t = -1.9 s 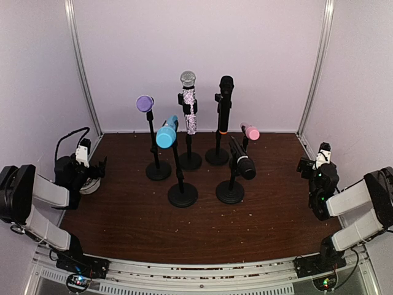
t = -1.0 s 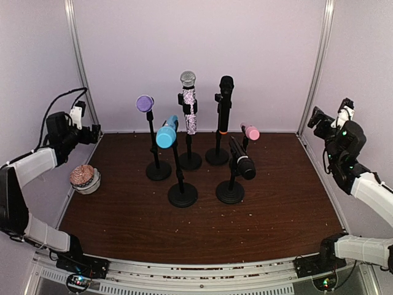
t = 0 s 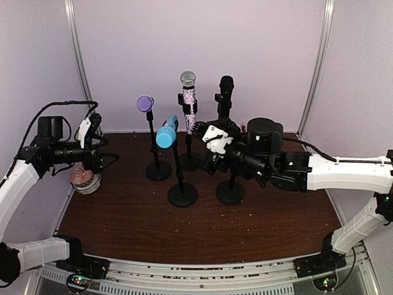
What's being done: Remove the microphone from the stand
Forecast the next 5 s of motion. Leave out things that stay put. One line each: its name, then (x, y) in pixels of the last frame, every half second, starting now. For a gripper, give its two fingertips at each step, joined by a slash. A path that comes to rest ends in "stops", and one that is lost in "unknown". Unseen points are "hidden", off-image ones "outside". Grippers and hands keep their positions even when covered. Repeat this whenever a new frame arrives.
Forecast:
blue microphone: (167, 132) (167, 132) (170, 131) (182, 126) (188, 125) (190, 122) (190, 123) (196, 126) (210, 121) (224, 115) (248, 126)
black telescoping microphone stand: (180, 172) (180, 172) (180, 172) (182, 172) (184, 173) (185, 176) (185, 176) (182, 179) (173, 179) (163, 180) (160, 181)
robot's left gripper: (108, 142)/(119, 157) (119, 144)/(129, 159) (120, 141)/(130, 155) (133, 141)/(142, 156) (157, 142)/(167, 153) (167, 134)/(176, 144) (180, 138)/(187, 147) (180, 144)/(183, 149) (177, 148)/(180, 153) (163, 144)/(167, 148) (158, 147)/(164, 154)
robot's right gripper: (190, 155)/(207, 124) (160, 151)/(177, 120) (159, 129)/(171, 114) (172, 123)/(184, 112) (175, 121)/(188, 111) (180, 117)/(193, 109) (177, 120)/(190, 112) (179, 130)/(191, 120) (188, 139)/(200, 128) (206, 127)/(219, 116) (275, 91)/(288, 91)

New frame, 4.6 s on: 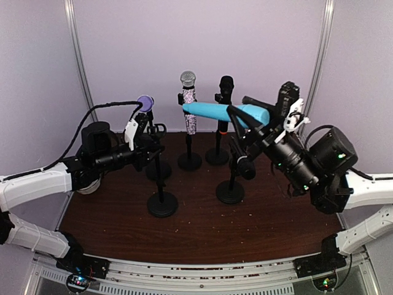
blue microphone: (228, 114) (256, 131) (283, 149) (285, 158) (276, 164) (280, 177) (281, 180) stops
robot's left gripper: (159, 143)/(163, 147) (157, 149)/(163, 157) (154, 149)/(162, 163) (149, 147)/(159, 164) (142, 144)/(152, 162) (137, 142)/(147, 159) (129, 140)/(139, 155) (129, 141)/(139, 156) (130, 143)/(138, 159) (125, 136)/(134, 149) (126, 136)/(134, 149)
robot's right gripper: (229, 108)/(242, 100) (294, 90)/(306, 93) (305, 124)/(313, 130) (289, 146)/(295, 152) (282, 145)/(288, 152) (285, 163)/(293, 168) (282, 162)/(294, 169) (272, 137)/(285, 145) (241, 109)/(253, 117) (161, 179)/(175, 182) (156, 187)/(165, 194)

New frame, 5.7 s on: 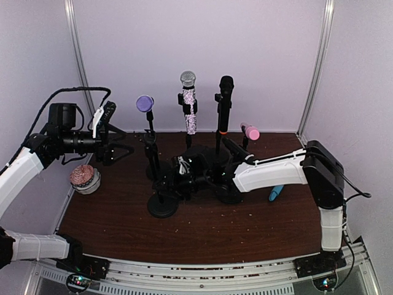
black telescoping microphone stand: (158, 182) (158, 182) (158, 181) (162, 187) (164, 191) (165, 192) (165, 192) (165, 192) (165, 192) (141, 172) (123, 154)
robot's left gripper: (127, 135)/(133, 150) (128, 139)/(133, 154) (140, 143)/(144, 157) (145, 147)/(148, 158) (146, 146)/(150, 157) (146, 145)/(151, 160) (154, 156)/(162, 172) (160, 163)/(166, 173) (164, 169)/(166, 173) (130, 152)/(133, 156) (119, 130)/(122, 133)
robot's right gripper: (154, 186)/(160, 191) (155, 184)/(159, 187) (158, 185)/(163, 187) (162, 184)/(167, 184) (160, 185)/(177, 183) (164, 160)/(190, 158) (207, 133)/(234, 132) (233, 127)/(253, 128) (242, 126)/(258, 126) (237, 126)/(254, 125) (238, 128)/(256, 126)

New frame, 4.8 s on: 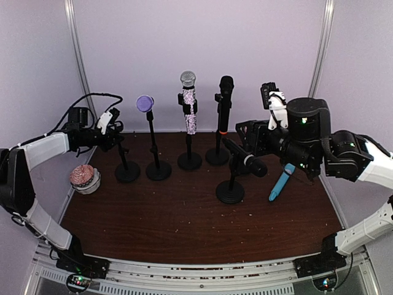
black microphone with white ring: (246, 159) (246, 159) (246, 159) (246, 159) (245, 158) (244, 156) (216, 156) (183, 167) (172, 171) (170, 170) (184, 173)
short black microphone stand: (231, 181) (231, 181) (231, 181) (231, 181) (231, 181) (230, 180) (203, 185) (177, 192) (167, 194) (156, 192) (142, 184)
robot's left gripper: (120, 135)/(123, 138) (115, 127)/(120, 131) (105, 114)/(117, 126) (96, 115)/(107, 128) (117, 154)/(124, 168) (157, 162)/(164, 178) (185, 166)/(193, 180) (172, 170)/(182, 182) (165, 175)/(169, 179) (160, 169)/(163, 174) (137, 161)/(141, 165)
robot's right gripper: (237, 126)/(254, 125) (233, 132)/(264, 129) (243, 140)/(271, 138) (244, 170)/(263, 164) (239, 170)/(254, 164) (240, 167)/(252, 163) (214, 167)/(225, 163) (180, 181)/(191, 175) (169, 186)/(181, 180) (172, 184)/(183, 178) (183, 194)/(194, 187)

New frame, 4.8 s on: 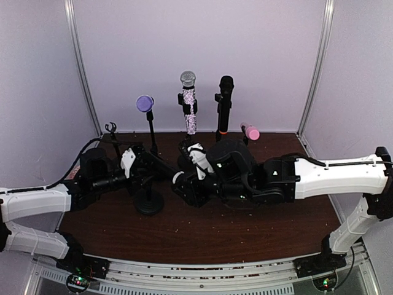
black microphone with white ring: (167, 171) (212, 176) (262, 182) hidden (269, 165) (267, 170) stops
short black microphone stand: (149, 187) (131, 179) (118, 174) stops
robot's left gripper: (151, 166)/(154, 171) (123, 156)/(128, 159) (115, 152)/(121, 156) (108, 147)/(124, 161) (99, 142)/(115, 157) (101, 129)/(115, 142) (101, 124)/(115, 136) (103, 121)/(115, 134) (104, 123)/(116, 135) (103, 123)/(116, 135) (102, 125)/(115, 138)
robot's right gripper: (173, 189)/(184, 183) (211, 190)/(221, 184) (261, 190)/(272, 190) (273, 166)/(283, 169) (265, 166)/(274, 170) (262, 171)/(274, 178) (265, 152)/(281, 162) (255, 143)/(278, 144) (242, 125)/(262, 125) (246, 133)/(258, 133) (244, 132)/(259, 132)

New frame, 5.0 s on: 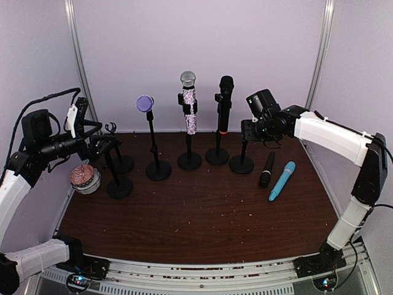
pink microphone: hidden (247, 134) (224, 148) (176, 158) (158, 161) (154, 162) (167, 162) (204, 161) (241, 160) hidden hidden
short black microphone stand: (243, 155) (240, 158) (219, 172) (175, 184) (158, 188) (152, 189) (148, 190) (145, 188) (141, 187) stops
robot's left gripper: (102, 125)/(115, 138) (103, 131)/(115, 145) (114, 152)/(125, 166) (130, 155)/(141, 166) (143, 165)/(154, 175) (147, 168)/(155, 176) (148, 173)/(151, 176) (148, 173)/(150, 177) (137, 166)/(147, 176) (132, 157)/(146, 175) (125, 148)/(137, 167)
robot's right gripper: (244, 133)/(260, 133) (248, 135)/(258, 136) (226, 157)/(237, 156) (179, 167)/(190, 164) (155, 169)/(167, 166) (150, 171)/(161, 168) (149, 174)/(161, 171) (174, 182)/(184, 178) (224, 173)/(235, 171) (253, 159)/(263, 161) (252, 160)/(260, 164)

